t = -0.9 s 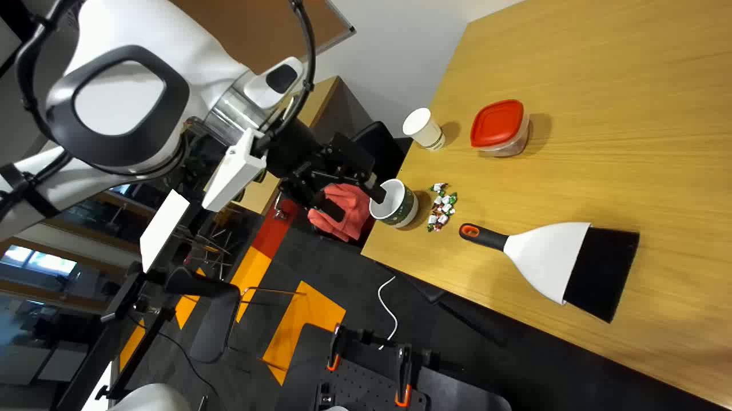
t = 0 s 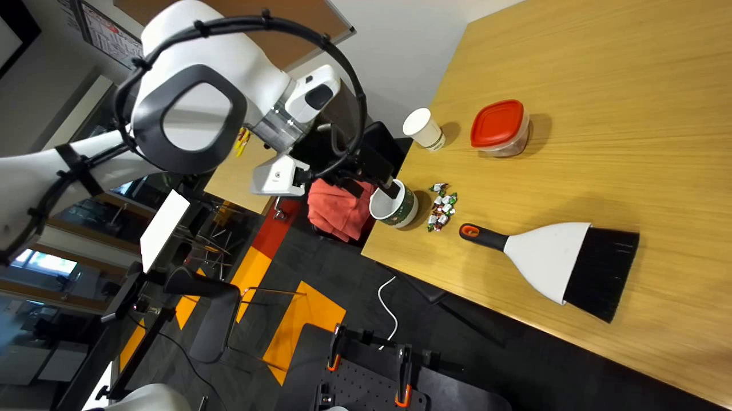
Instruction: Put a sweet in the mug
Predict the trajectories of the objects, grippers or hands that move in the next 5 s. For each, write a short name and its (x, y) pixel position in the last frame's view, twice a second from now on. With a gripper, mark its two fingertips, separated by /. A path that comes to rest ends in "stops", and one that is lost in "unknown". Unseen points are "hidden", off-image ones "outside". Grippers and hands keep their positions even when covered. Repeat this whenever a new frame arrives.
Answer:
green and white wrapped sweet: (439, 187) (439, 187) (439, 187) (439, 187) (439, 187) (439, 187) (439, 187) (440, 187) (433, 179) (419, 165) (385, 162)
gripper: (396, 191)/(362, 192) (416, 185)/(389, 175) (419, 185)/(395, 172) (420, 186)/(396, 173) (426, 190)/(405, 175) (441, 190)/(421, 173) (448, 188)/(429, 172) (448, 189)/(434, 178) (444, 185)/(441, 183) (431, 169)/(430, 168) (394, 162)/(394, 162)

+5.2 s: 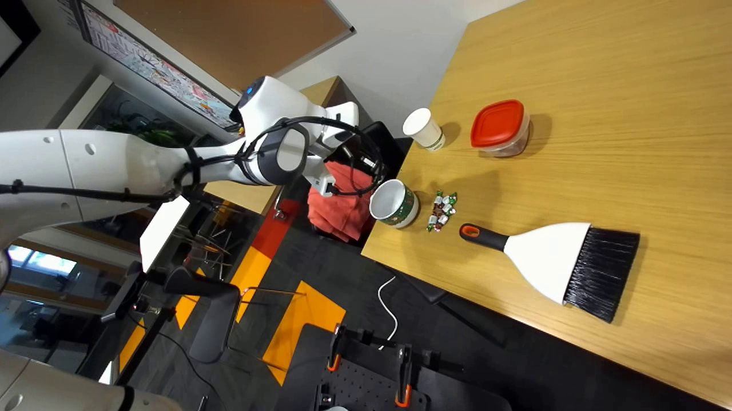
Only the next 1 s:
green and white wrapped sweet: (367, 163) (364, 183) (374, 198)
gripper: (386, 171)/(385, 171) (377, 191)/(373, 189) (381, 198)/(365, 189)

